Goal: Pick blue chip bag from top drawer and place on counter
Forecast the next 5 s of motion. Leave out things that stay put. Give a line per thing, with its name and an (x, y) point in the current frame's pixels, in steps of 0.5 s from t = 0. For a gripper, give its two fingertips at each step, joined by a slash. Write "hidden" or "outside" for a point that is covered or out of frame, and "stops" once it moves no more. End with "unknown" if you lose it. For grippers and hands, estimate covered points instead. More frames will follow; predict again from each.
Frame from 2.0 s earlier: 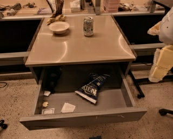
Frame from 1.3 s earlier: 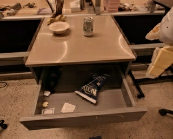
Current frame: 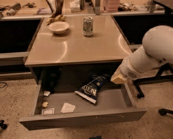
robot gripper: (111, 81)/(112, 79) (105, 88)/(105, 86) (102, 90)/(103, 88) (101, 89)/(102, 86) (100, 90)/(103, 81) (99, 93)/(104, 73) (98, 95)/(105, 66) (96, 94)/(104, 65) (95, 93)/(102, 66) (95, 90)/(101, 70) (96, 87)/(101, 73)

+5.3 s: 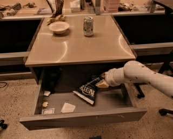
blue chip bag: (89, 89) (89, 88) (90, 87) (94, 82) (95, 71) (94, 58) (94, 49) (94, 48) (93, 49) stops
robot gripper: (96, 85)/(100, 76) (96, 84)/(99, 77) (97, 83)/(101, 77) (103, 77)/(106, 71) (104, 66)/(106, 58) (102, 51)/(104, 43) (101, 42)/(104, 34) (101, 45)/(105, 37) (101, 49)/(106, 36) (100, 53)/(108, 32) (99, 58)/(111, 27)

